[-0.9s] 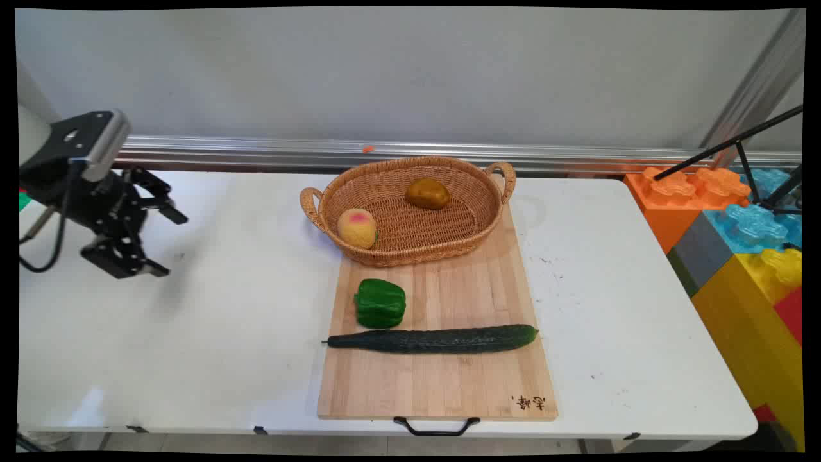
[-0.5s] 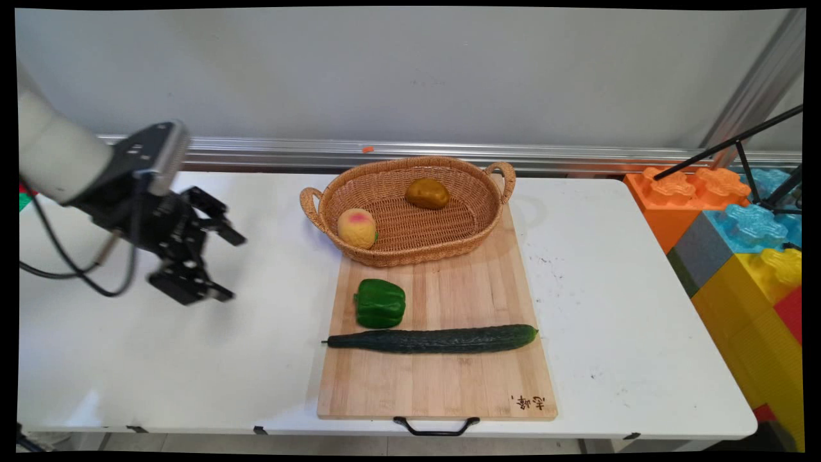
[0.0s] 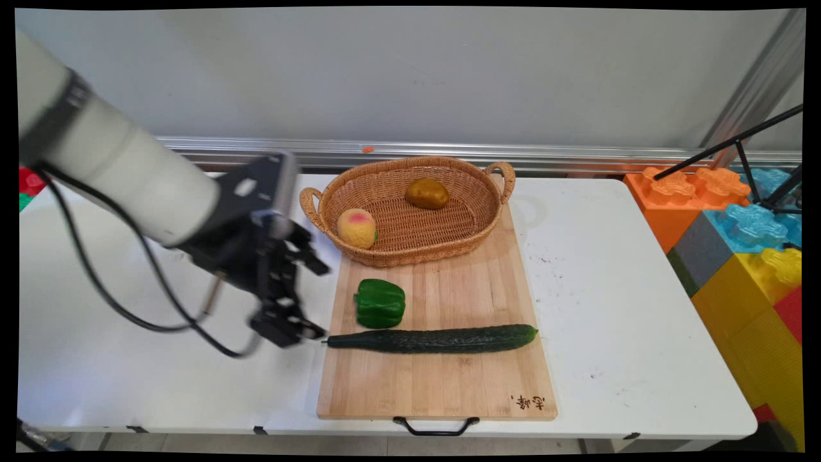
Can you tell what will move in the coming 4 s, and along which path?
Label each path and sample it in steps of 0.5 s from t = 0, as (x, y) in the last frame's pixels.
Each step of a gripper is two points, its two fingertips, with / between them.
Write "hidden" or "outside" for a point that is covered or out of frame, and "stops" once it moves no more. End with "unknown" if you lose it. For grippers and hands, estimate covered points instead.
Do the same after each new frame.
long green cucumber: (434, 340) (434, 340) (434, 340) (434, 340) (434, 340) (434, 334) (433, 277) (429, 208) (421, 184)
black robot gripper: (326, 271)/(321, 334) (391, 298)/(389, 358) (420, 307)/(423, 363) (443, 317)/(449, 367) (445, 328)/(449, 355) (443, 321)/(446, 349) (442, 264)/(445, 291) (439, 196)/(443, 221) (432, 174)/(434, 197)

